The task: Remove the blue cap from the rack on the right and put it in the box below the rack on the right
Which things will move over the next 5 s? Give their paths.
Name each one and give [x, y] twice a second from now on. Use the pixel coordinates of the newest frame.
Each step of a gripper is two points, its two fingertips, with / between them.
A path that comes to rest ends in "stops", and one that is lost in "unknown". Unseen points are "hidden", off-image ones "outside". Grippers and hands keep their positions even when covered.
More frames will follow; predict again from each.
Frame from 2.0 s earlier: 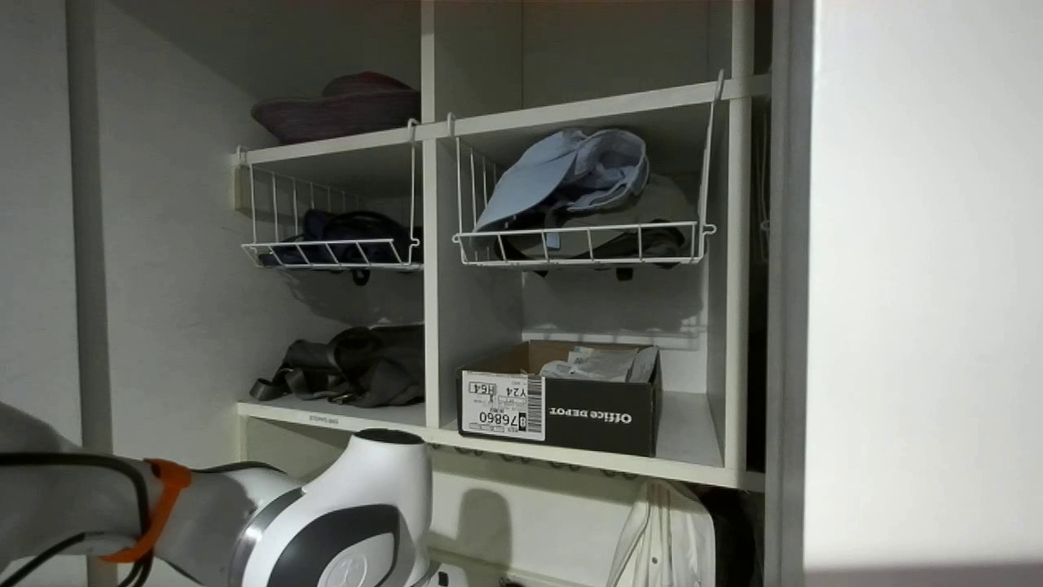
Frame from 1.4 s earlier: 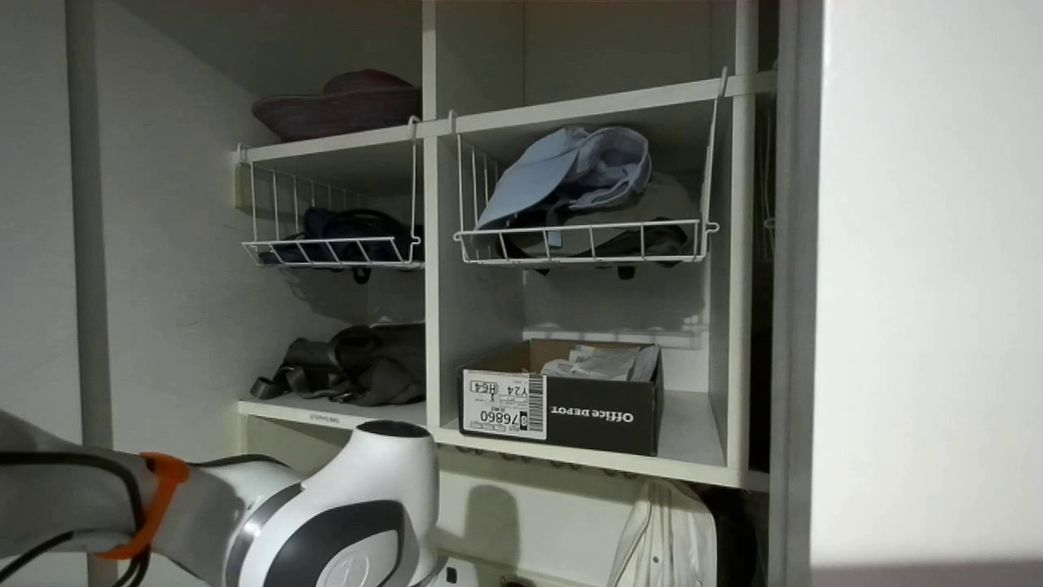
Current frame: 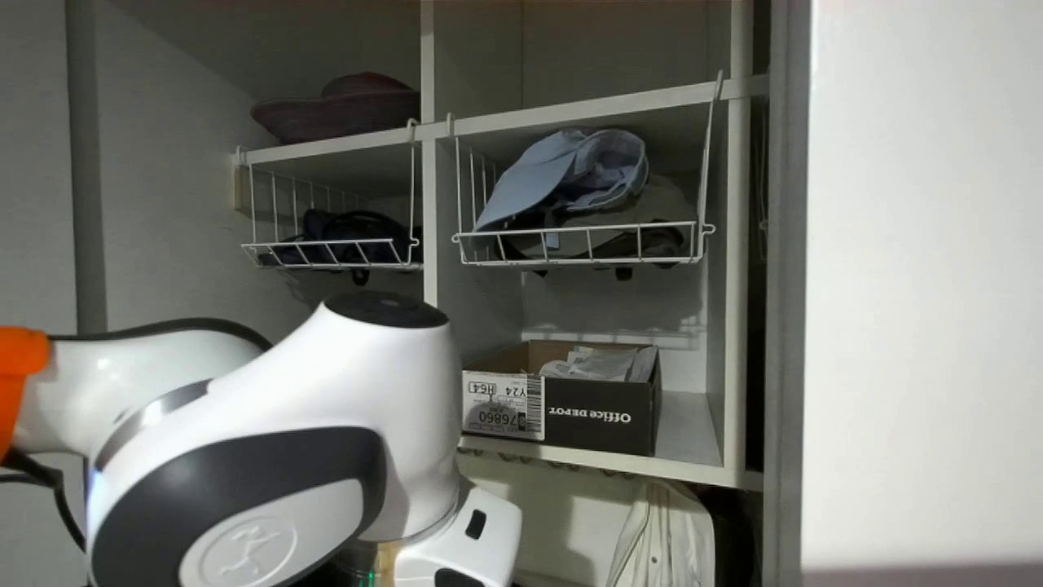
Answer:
robot gripper: outside outside [463, 571]/[332, 525] [459, 559]/[329, 510] [456, 543]/[324, 493] [453, 433]/[322, 396] [455, 342]/[325, 313] [465, 298]/[332, 272] [480, 234]/[346, 214] [505, 203]/[372, 193] [522, 192]/[390, 185]

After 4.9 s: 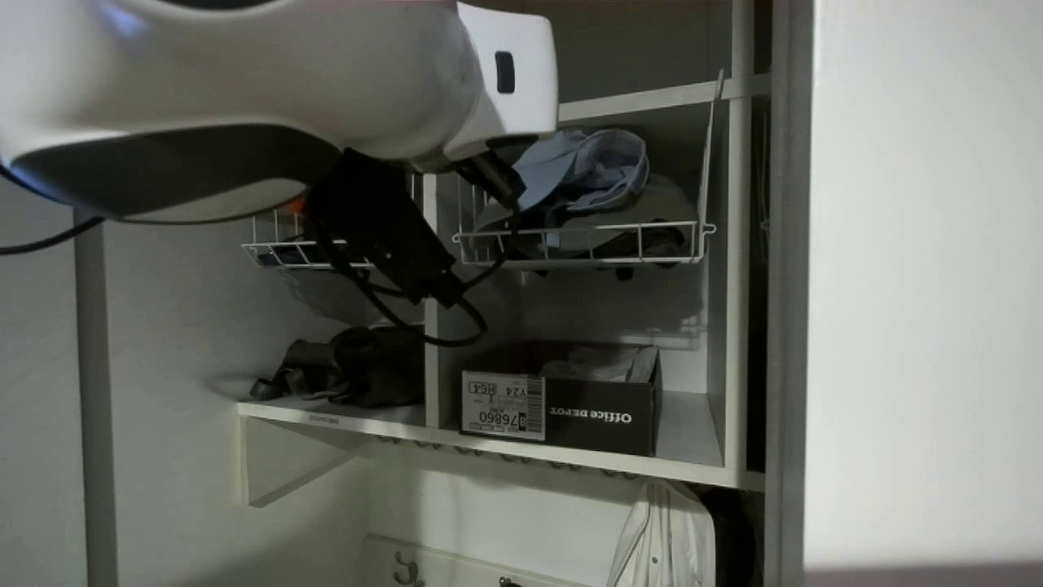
light blue cap: [567, 178] [567, 178] [567, 178] [567, 178] [567, 178] [571, 177] [572, 173] [575, 171] [581, 165] [572, 135] [549, 111]
robot gripper: [518, 194]/[386, 186] [543, 184]/[416, 184] [564, 199]/[445, 205] [575, 202]/[460, 210] [577, 202]/[473, 210] [540, 186]/[515, 189] [530, 163]/[517, 165] [532, 159]/[519, 159] [540, 150]/[527, 149] [531, 117]/[517, 116] [508, 91]/[494, 90]

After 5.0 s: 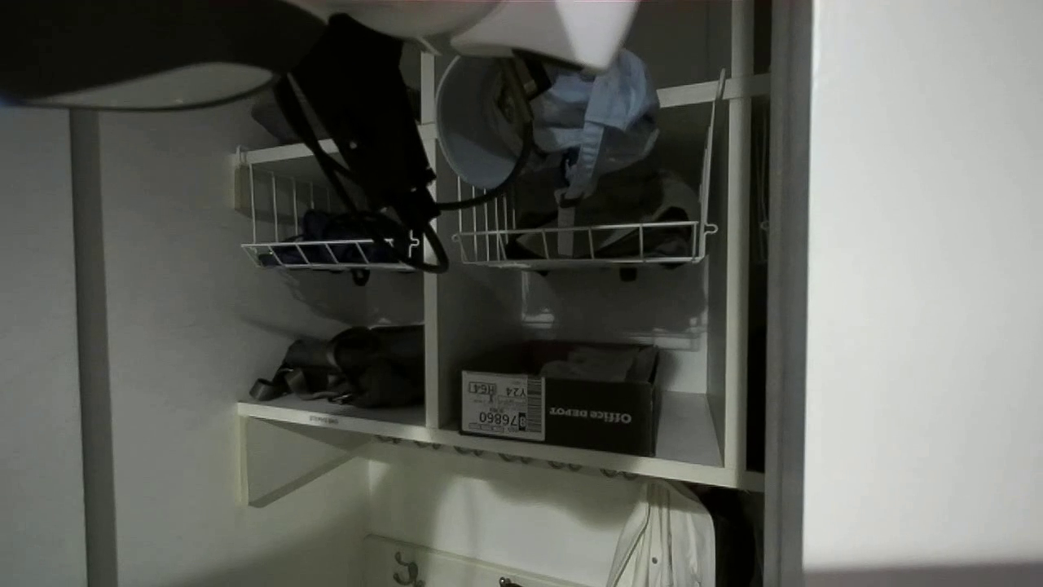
light blue cap: [549, 111] [530, 73] [507, 143] [491, 197] [475, 250] [477, 294] [492, 312] [509, 314] [516, 320] [521, 326] [521, 333]
robot gripper: [508, 91]/[494, 90] [481, 43]/[466, 39] [461, 121]/[445, 116] [447, 177]/[431, 171] [432, 234]/[417, 226] [439, 279]/[425, 271] [459, 301]/[446, 293] [479, 304]/[468, 295] [488, 309]/[480, 299] [493, 317]/[487, 305] [501, 345]/[490, 288]

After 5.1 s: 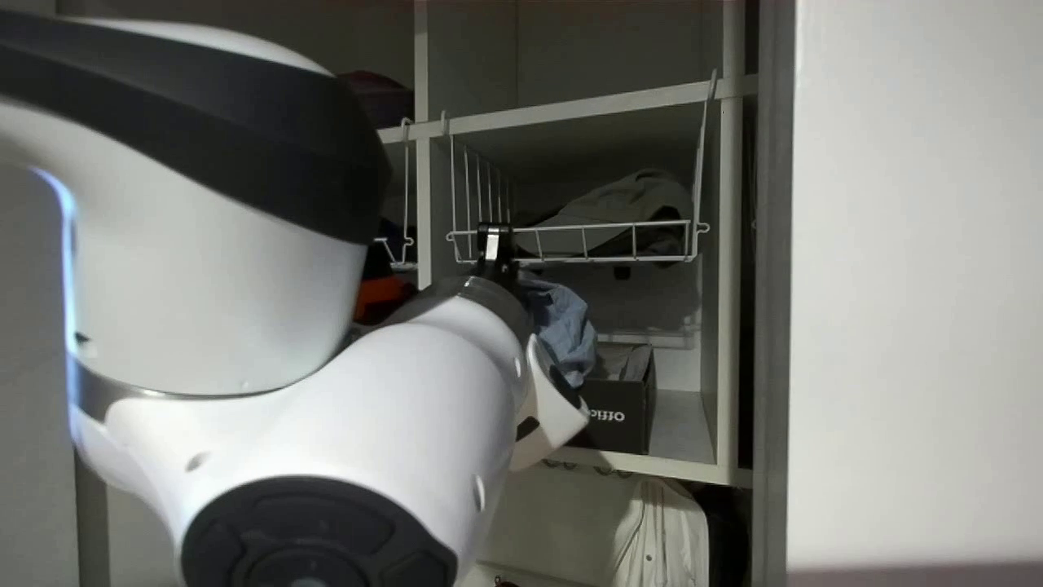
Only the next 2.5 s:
light blue cap: [521, 336] [549, 361] stops
robot gripper: [507, 359]/[492, 274] [523, 354]/[478, 251] [502, 326]/[440, 220] [463, 326]/[379, 234] [425, 326]/[318, 248] [399, 326]/[277, 258]

